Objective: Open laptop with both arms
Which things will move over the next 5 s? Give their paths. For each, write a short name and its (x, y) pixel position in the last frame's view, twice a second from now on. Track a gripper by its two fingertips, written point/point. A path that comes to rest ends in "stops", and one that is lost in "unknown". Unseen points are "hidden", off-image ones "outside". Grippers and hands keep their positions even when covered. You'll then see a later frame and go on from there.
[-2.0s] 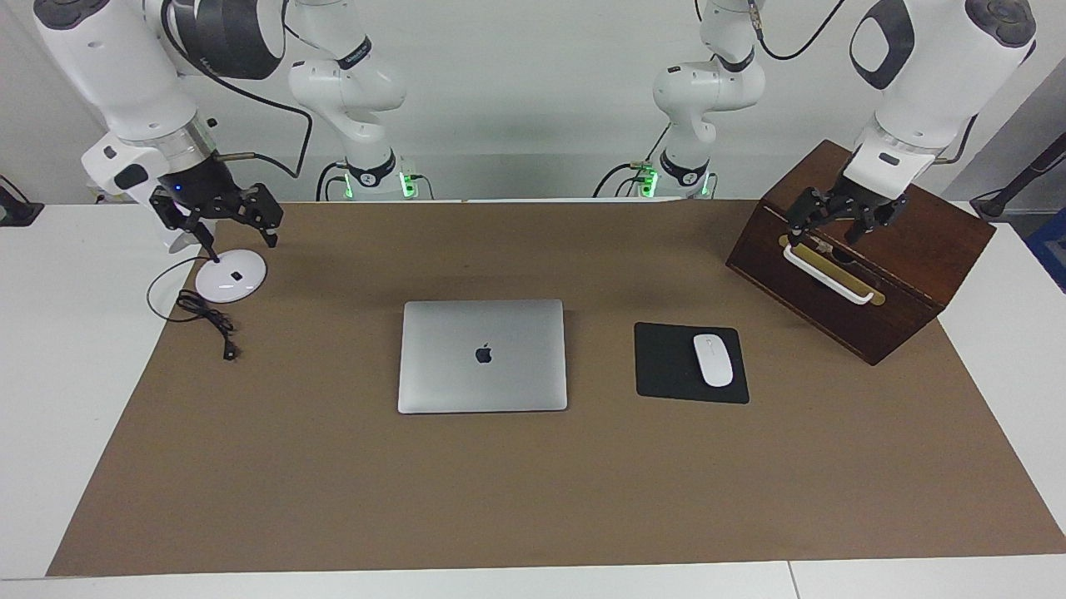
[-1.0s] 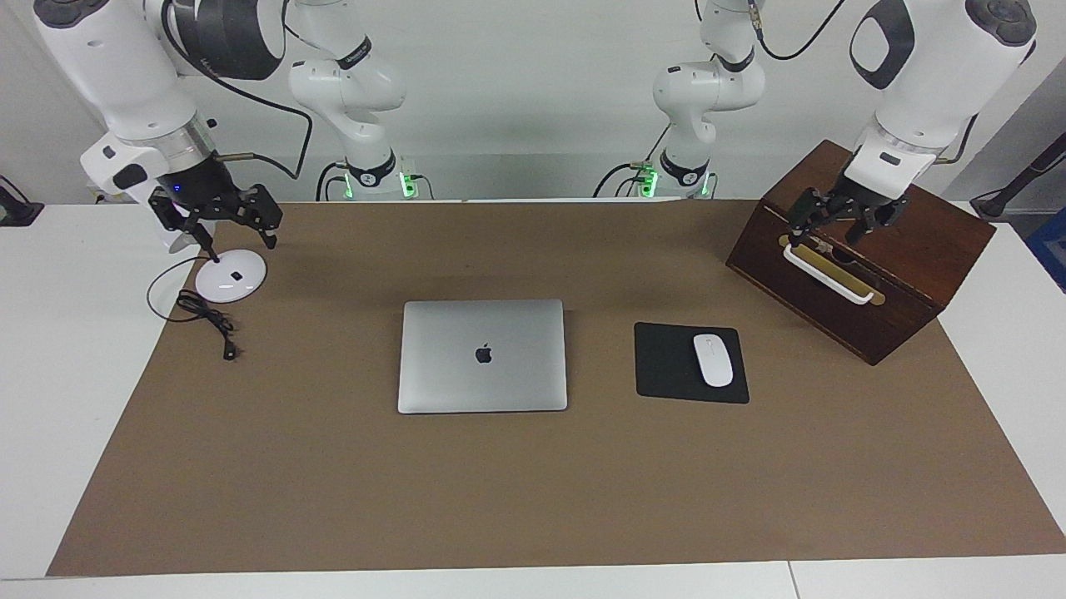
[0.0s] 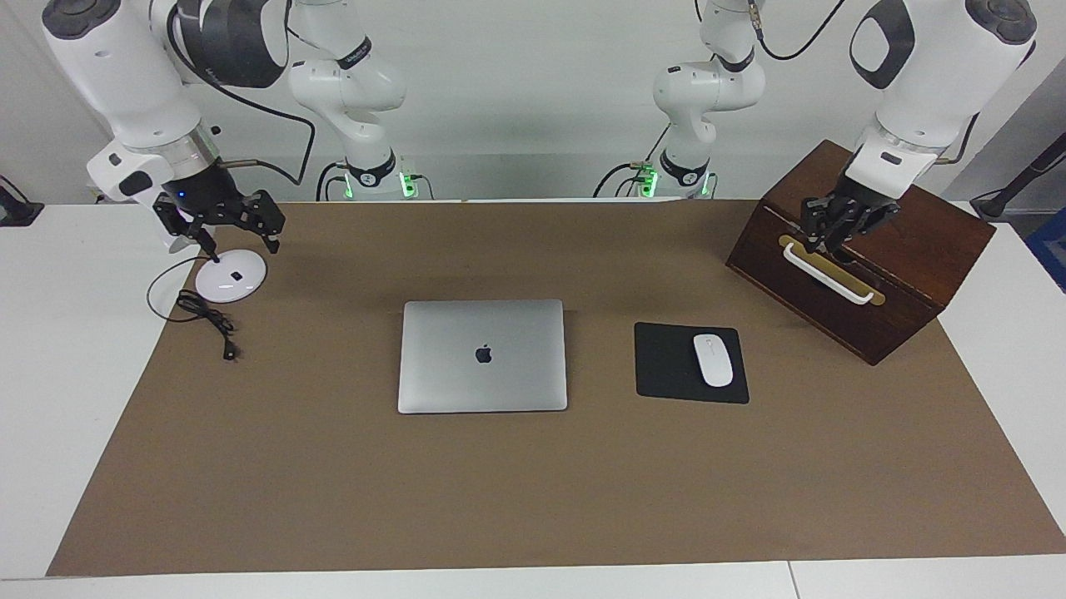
robot's left gripper: (809, 248)/(831, 247) (819, 251)/(819, 251) (777, 280)/(777, 280) (717, 290)/(717, 290) (665, 296)/(665, 296) (625, 297)/(626, 297) (601, 304)/(602, 304) (582, 308)/(582, 308) (570, 322)/(570, 322) (565, 329)/(565, 329) (565, 330)/(565, 330)
robot's right gripper: (214, 250)/(273, 249) (215, 274)/(263, 273) (226, 286)/(253, 285) (221, 291)/(277, 290) (304, 296)/(352, 298) (392, 291)/(431, 295) (470, 286)/(504, 286) (502, 285)/(530, 284) (485, 283)/(506, 285) (479, 289)/(500, 293) (476, 298)/(497, 304)

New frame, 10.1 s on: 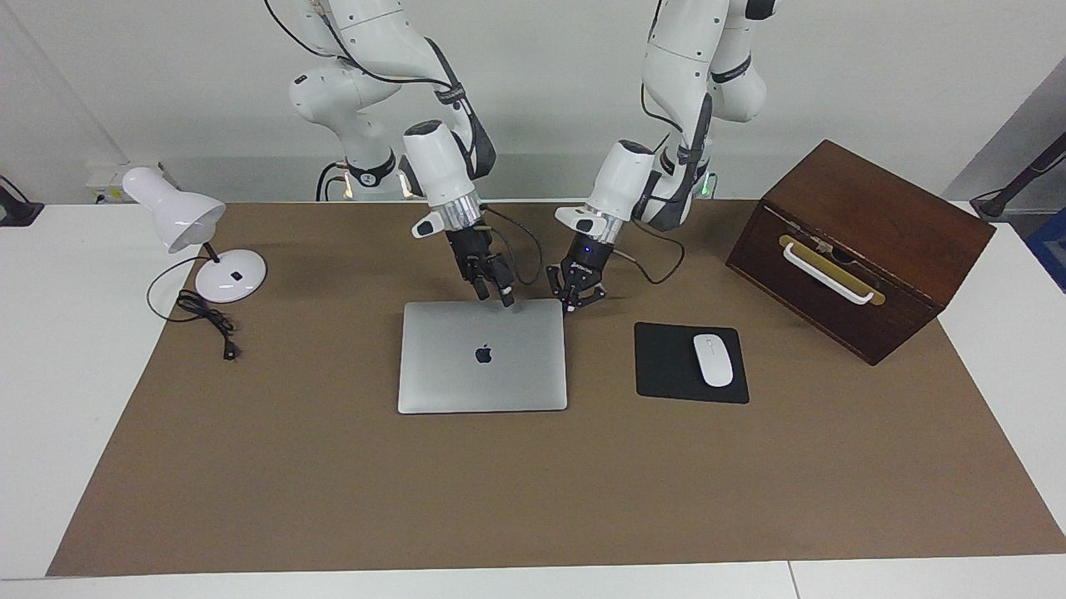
robot's right gripper: (486, 300)/(509, 305) (486, 300)/(509, 305) (486, 300)/(508, 305) (484, 301)/(507, 306) (482, 302)/(505, 308) (483, 303)/(506, 308) (489, 302)/(514, 310) (492, 301)/(518, 310) (497, 300)/(525, 311) (504, 299)/(532, 309) (507, 300)/(535, 310)

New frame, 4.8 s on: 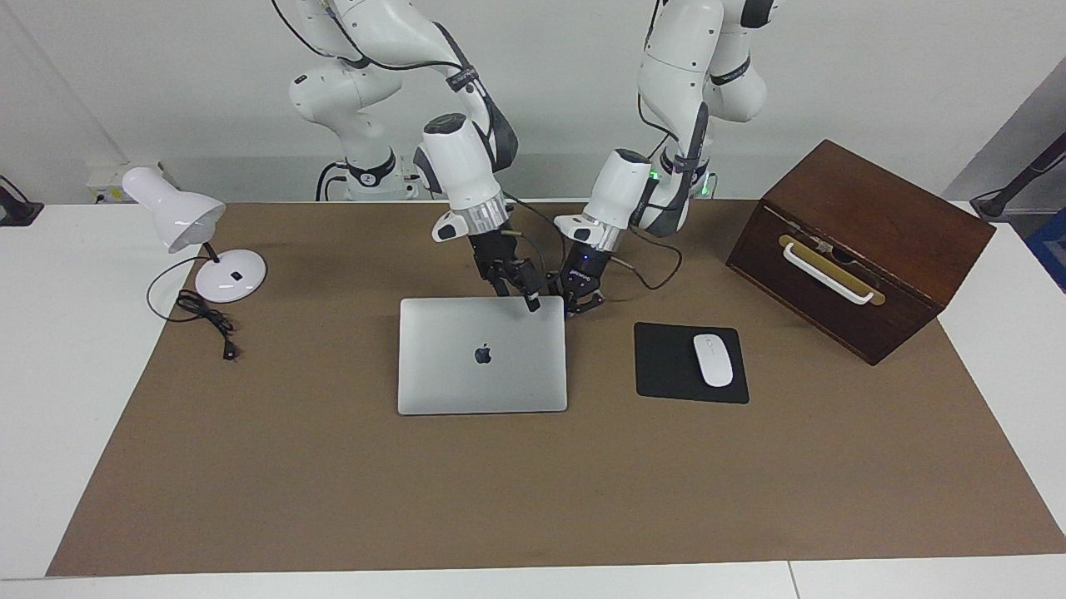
robot's right gripper: (506, 300)/(534, 310) (511, 300)/(540, 311) (474, 325)/(508, 337) (460, 326)/(498, 338) (429, 336)/(474, 346) (400, 347)/(451, 354) (383, 356)/(436, 361) (377, 356)/(431, 362) (339, 322)/(395, 327) (204, 266)/(265, 268) (173, 259)/(234, 262)

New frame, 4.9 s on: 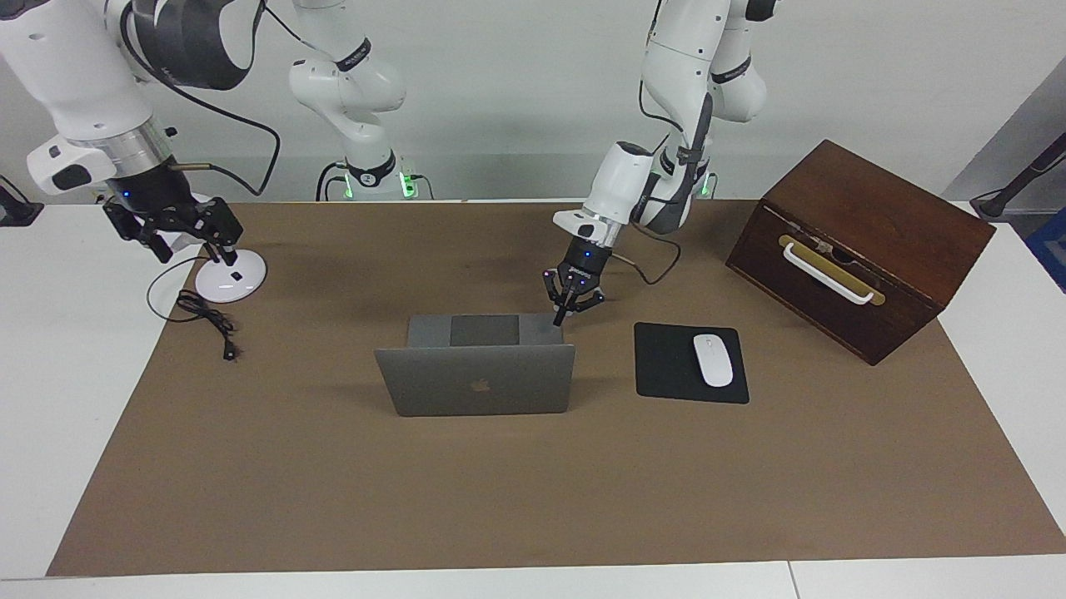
robot's left gripper: (557, 326)/(557, 326) (589, 312)/(589, 312) (642, 295)/(642, 295) (688, 264)/(728, 268) (756, 253)/(805, 254) (823, 237)/(871, 233) (836, 233)/(886, 229) (818, 247)/(868, 244) (803, 239)/(854, 236) (810, 239)/(862, 235) (810, 239)/(863, 236)
robot's right gripper: (169, 259)/(230, 262) (191, 261)/(252, 263) (195, 261)/(256, 263) (204, 262)/(266, 262) stops

